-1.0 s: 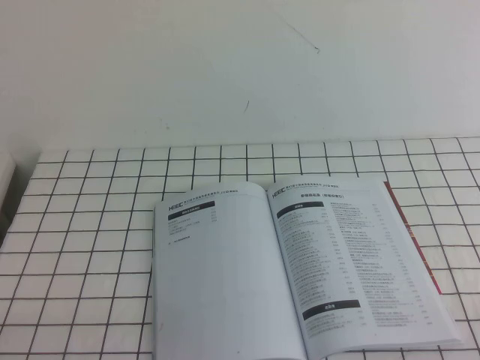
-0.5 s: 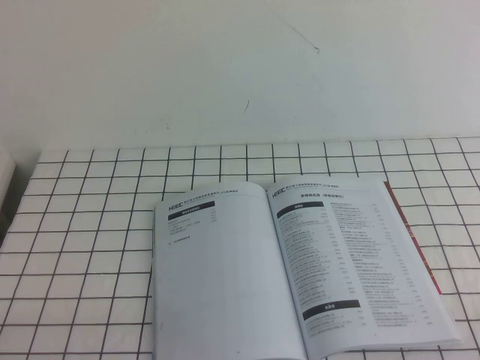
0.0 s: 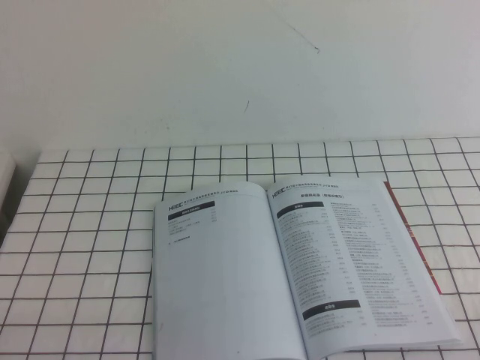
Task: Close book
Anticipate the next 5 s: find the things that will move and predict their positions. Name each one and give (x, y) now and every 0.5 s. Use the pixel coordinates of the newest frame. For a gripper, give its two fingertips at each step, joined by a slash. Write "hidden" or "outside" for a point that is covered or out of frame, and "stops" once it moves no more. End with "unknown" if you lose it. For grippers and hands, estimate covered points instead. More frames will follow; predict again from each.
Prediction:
white catalogue book: (294, 268) (294, 268) (294, 268) (294, 268) (294, 268) (294, 268) (294, 268) (298, 267) (303, 265) (312, 262) (341, 253)
left gripper: outside outside outside outside outside outside (100, 197)/(91, 222) (128, 210)/(121, 235) (155, 223)/(152, 249) (190, 224)/(191, 249) (254, 173)/(268, 198)
right gripper: outside outside outside outside outside outside (436, 231)/(441, 245) (412, 255)/(418, 269) (389, 279)/(395, 292) (371, 297)/(377, 310) (372, 291)/(377, 305)

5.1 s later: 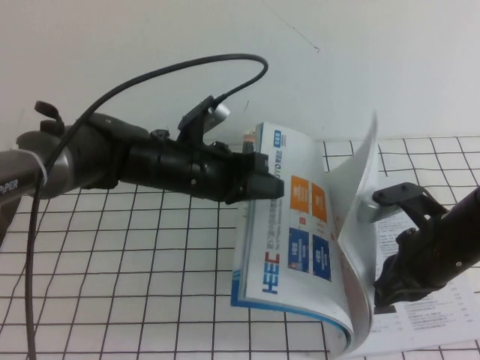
white catalogue book: (347, 251) (369, 257) (386, 261) stops
left gripper: (267, 163)/(283, 188) (289, 108)/(284, 127) (286, 80)/(267, 94) (186, 164)/(178, 175) (85, 247)/(90, 256) (56, 299)/(65, 307) outside outside outside outside outside

